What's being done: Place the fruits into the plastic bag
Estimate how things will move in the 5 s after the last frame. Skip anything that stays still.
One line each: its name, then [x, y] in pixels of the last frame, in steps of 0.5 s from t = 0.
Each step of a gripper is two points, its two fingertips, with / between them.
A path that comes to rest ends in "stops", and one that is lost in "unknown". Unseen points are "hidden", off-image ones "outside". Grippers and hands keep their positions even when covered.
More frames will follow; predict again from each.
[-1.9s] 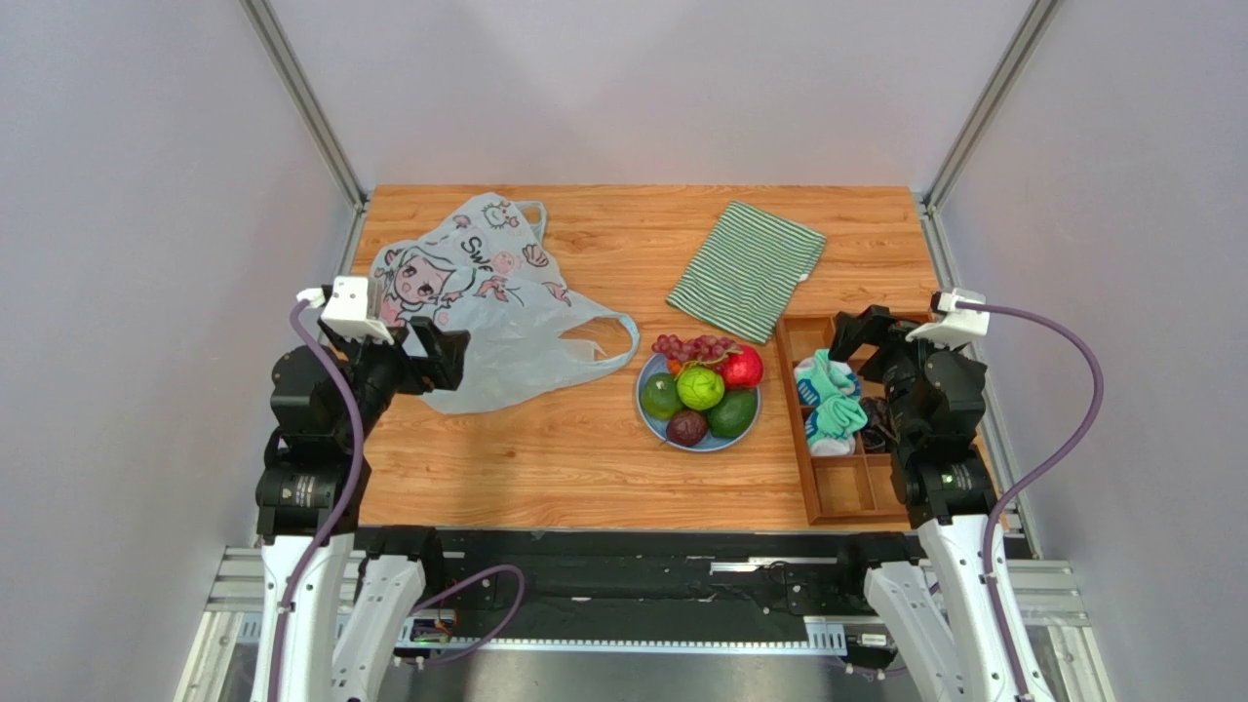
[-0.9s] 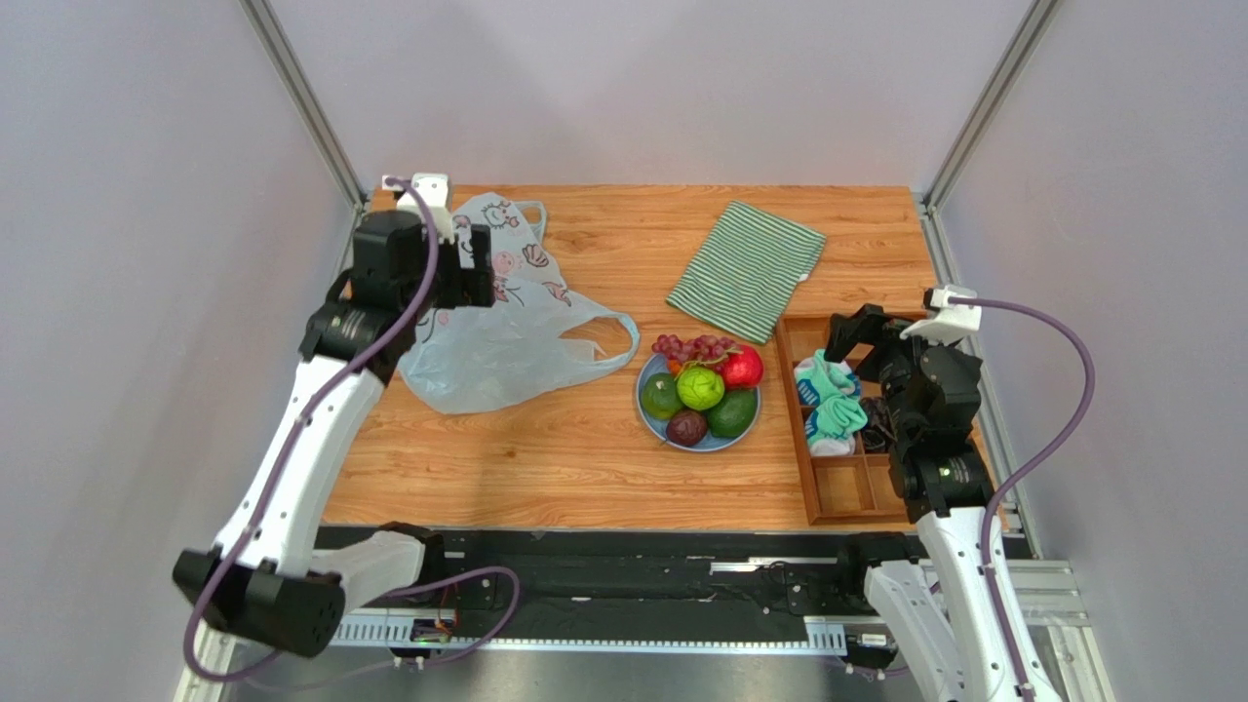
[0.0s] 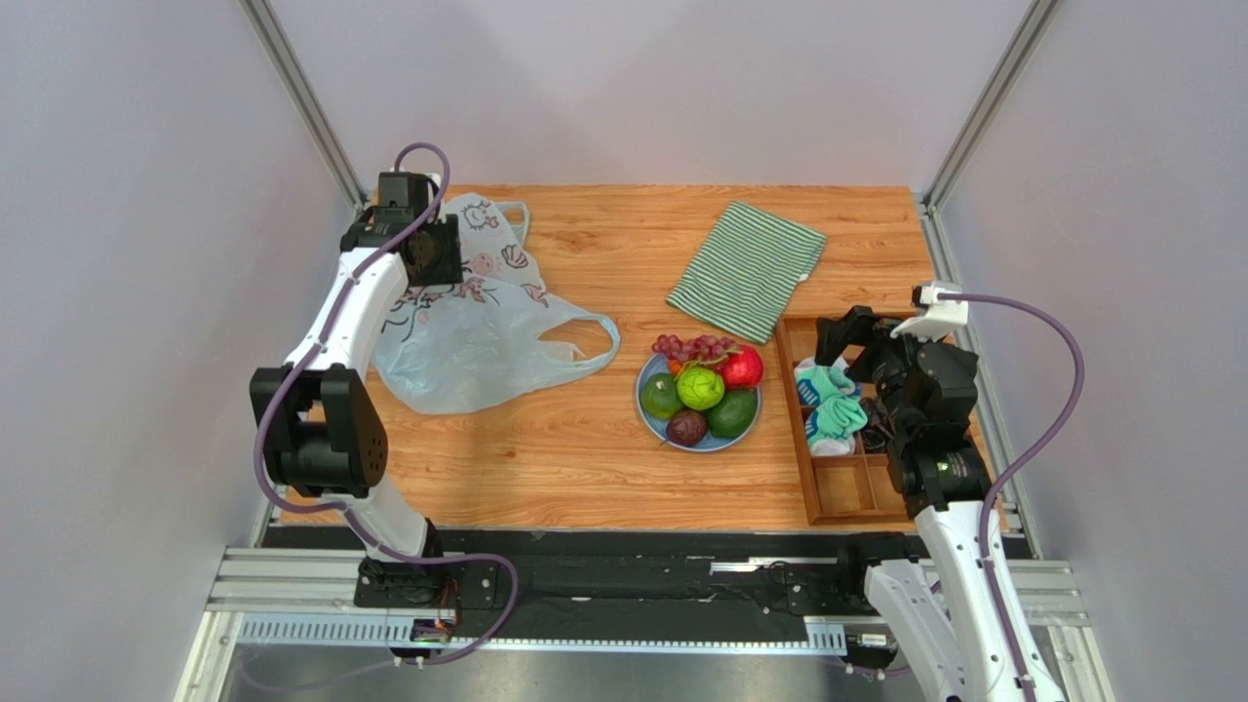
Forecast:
light blue printed plastic bag: [470, 320] [472, 322] [495, 349] [476, 379] [476, 380] [476, 380] [468, 388] [466, 394] [473, 392] [485, 386] [501, 386]
robot's left gripper: [428, 280]/[456, 277] [460, 288]/[460, 288] [479, 322]/[479, 322] [443, 344]/[443, 344] [443, 345]/[443, 345] [450, 344]/[453, 344] [457, 277]/[506, 281] [486, 306]/[530, 310] [523, 336]/[539, 338] [525, 332]/[525, 332] [520, 319]/[520, 319]
robot's right gripper: [820, 320]/[875, 328] [815, 321]/[869, 327] [712, 328]/[754, 315] [582, 353]/[615, 331] [529, 352]/[556, 341] [527, 357]/[538, 354] [513, 346]/[513, 346] [514, 361]/[514, 360] [529, 357]/[530, 356] [536, 371]/[558, 349] [699, 303]/[747, 288]

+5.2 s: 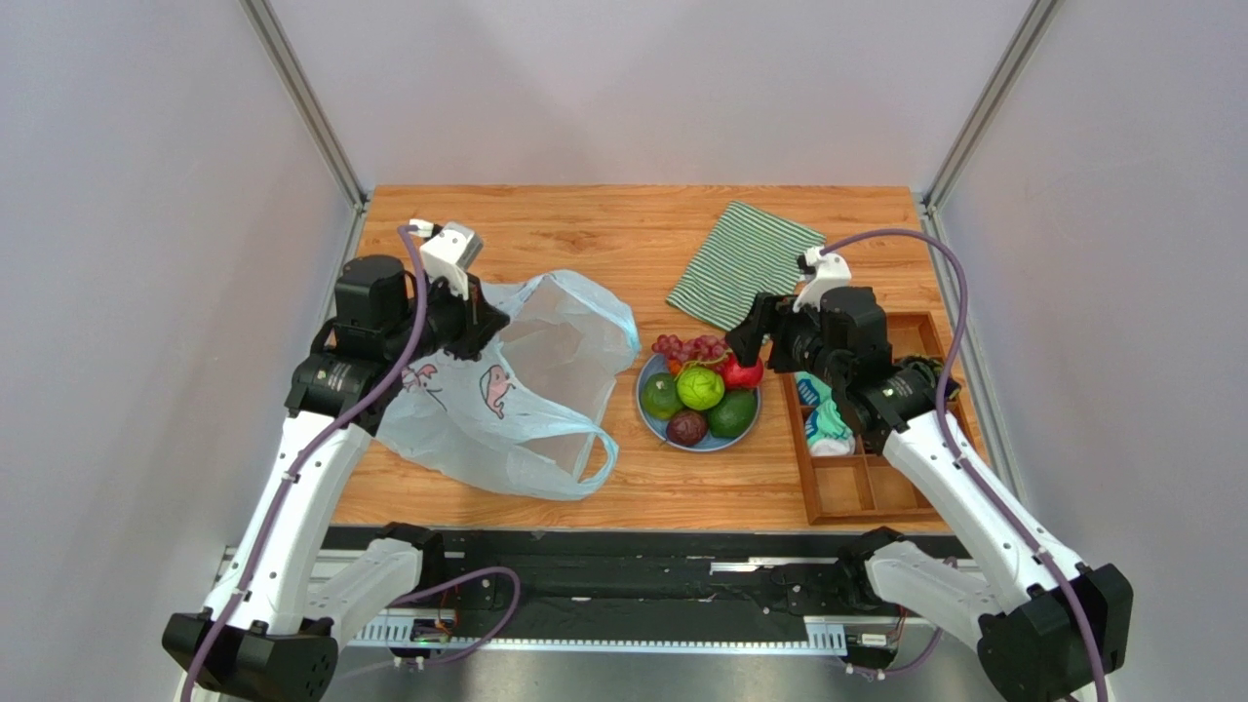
bunch of red grapes: [694, 349] [694, 349] [694, 349] [694, 349] [694, 349] [694, 349] [693, 348] [698, 333] [644, 289] [587, 337] [546, 363]
robot's right gripper: [728, 336]/[771, 334] [739, 332]/[763, 336] [732, 339]/[748, 344] [732, 339]/[743, 343] [733, 342]/[741, 346] [734, 345]/[736, 346] [731, 340]/[732, 340] [721, 301]/[721, 301] [652, 274]/[652, 274] [586, 297]/[587, 297] [541, 341]/[541, 341]

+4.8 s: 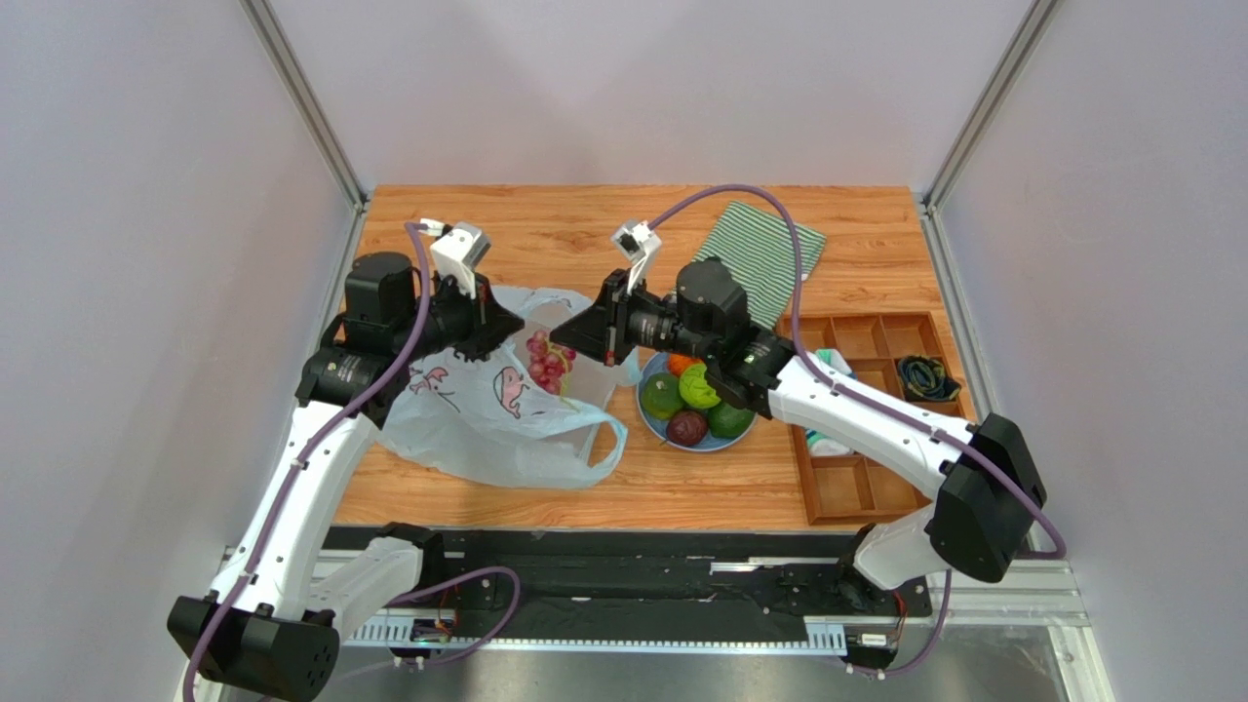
bright green round fruit: [700, 386] [700, 386] [700, 386] [700, 386] [700, 386] [700, 386] [700, 386] [700, 386] [698, 386] [690, 369] [647, 343]
robot's right gripper: [552, 332]/[552, 332] [540, 346]/[540, 346] [512, 353]/[512, 353] [506, 374]/[530, 363] [554, 340]/[587, 318] [661, 351]/[715, 338] [682, 390]/[735, 379] [680, 396]/[729, 386] [687, 395]/[721, 388] [685, 392]/[718, 385] [640, 331]/[669, 324]

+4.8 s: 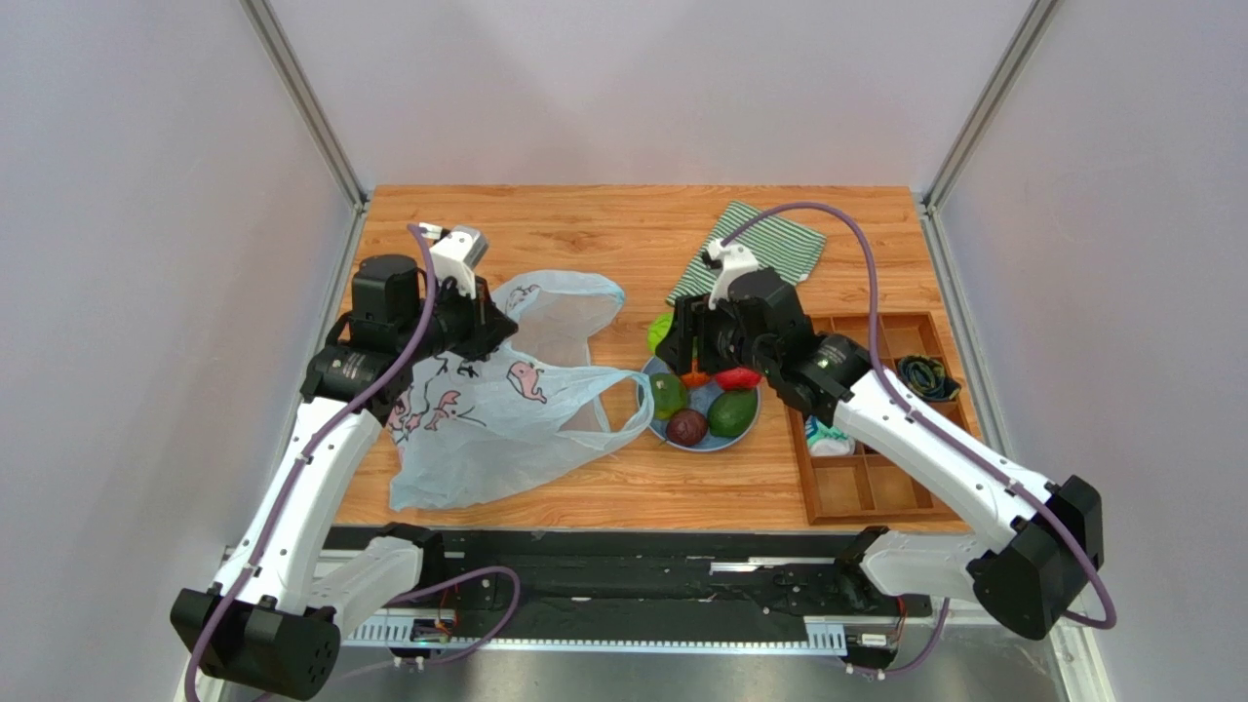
bright green round fruit: [671, 333] [594, 364] hidden hidden hidden hidden hidden hidden hidden hidden hidden
robot's right gripper: [661, 350]/[694, 342] [576, 373]/[596, 364] [514, 414]/[531, 404] [496, 429]/[520, 415] [505, 420]/[532, 405] [558, 362]/[596, 342] [655, 334]/[704, 322] [694, 345]/[732, 338] [703, 350]/[757, 342] [706, 359]/[760, 354] [708, 367]/[761, 364]

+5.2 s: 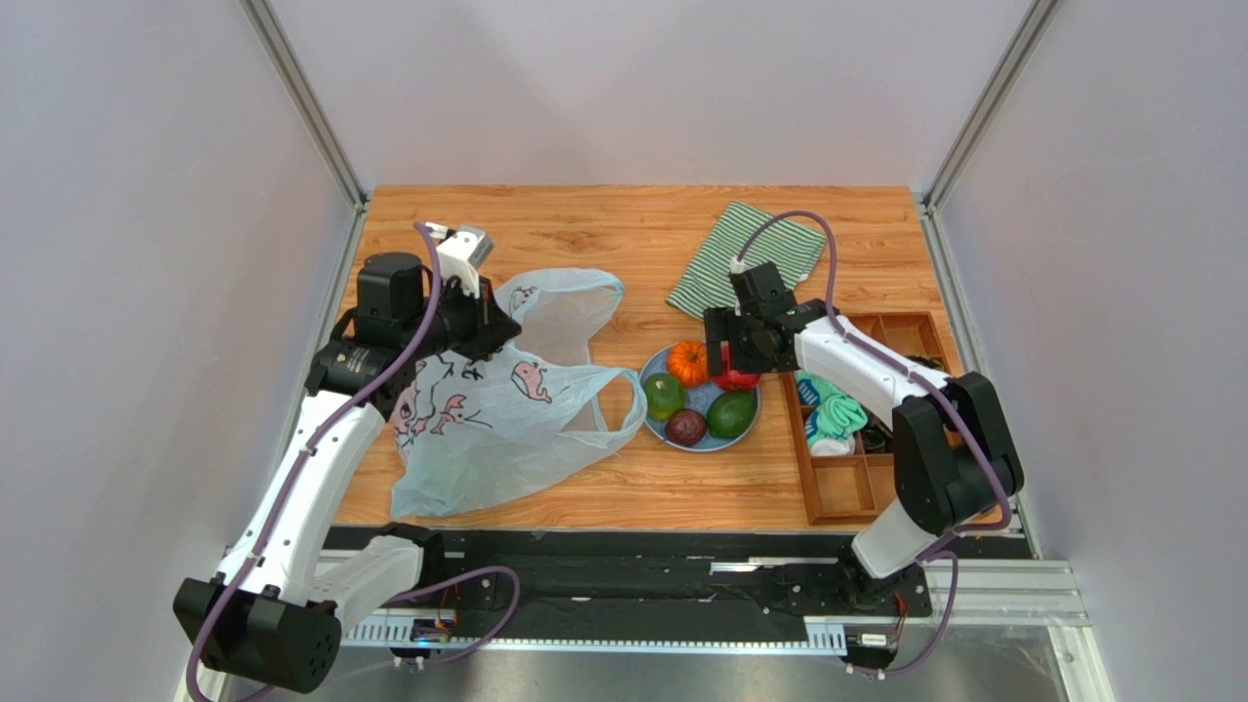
red apple: [737, 367] [733, 360] [678, 328] [583, 349] hidden hidden [496, 472] stops
robot's right gripper: [713, 371]/[760, 368] [722, 364]/[765, 361] [658, 336]/[692, 330] [562, 376]/[589, 363] [531, 420]/[557, 408] [504, 435]/[534, 418] [504, 437]/[534, 419] [552, 379]/[582, 360] [642, 348]/[673, 337] [686, 355]/[717, 352] [685, 358]/[709, 355]

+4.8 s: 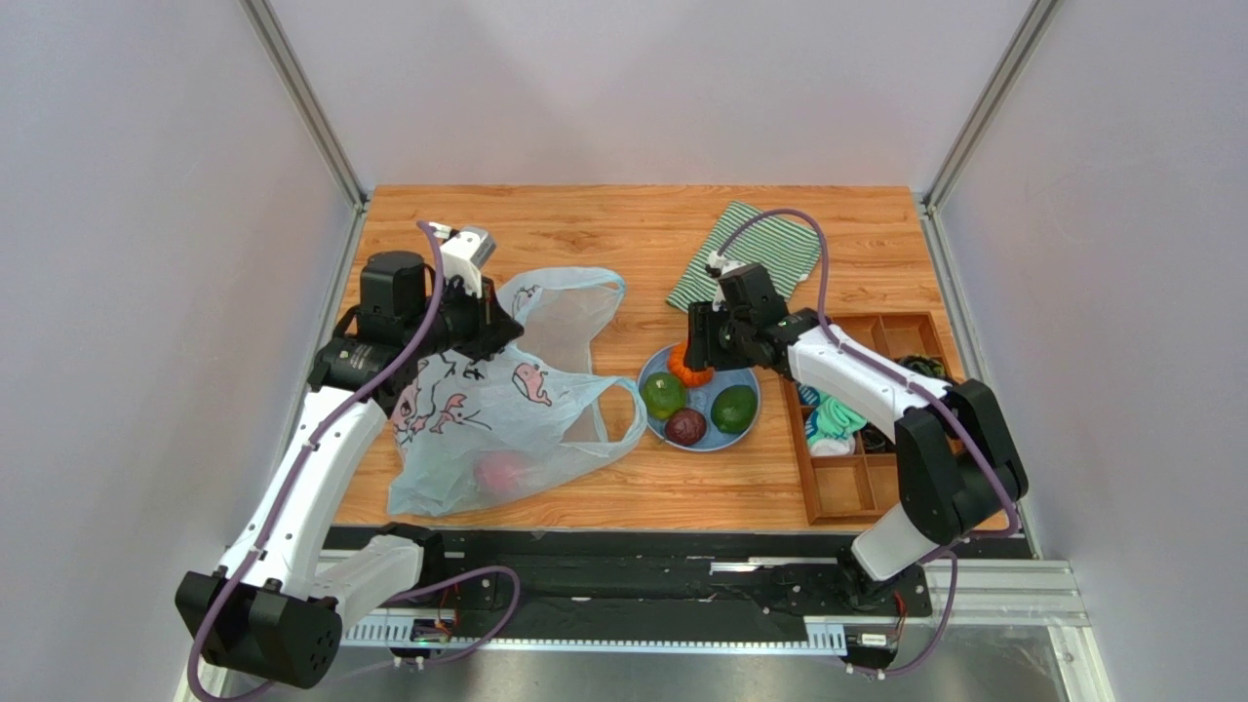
small orange pumpkin: [690, 365] [690, 365] [692, 363] [698, 325] [611, 338] [556, 385] hidden hidden hidden hidden hidden
robot's right gripper: [687, 362]/[713, 359] [687, 353]/[701, 352] [696, 352]/[697, 352] [708, 326]/[708, 326] [631, 332]/[632, 332] [539, 401]/[539, 400] [499, 413]/[499, 413] [479, 427]/[494, 412] [519, 401]/[543, 376] [596, 350]/[636, 328] [595, 359]/[633, 346]

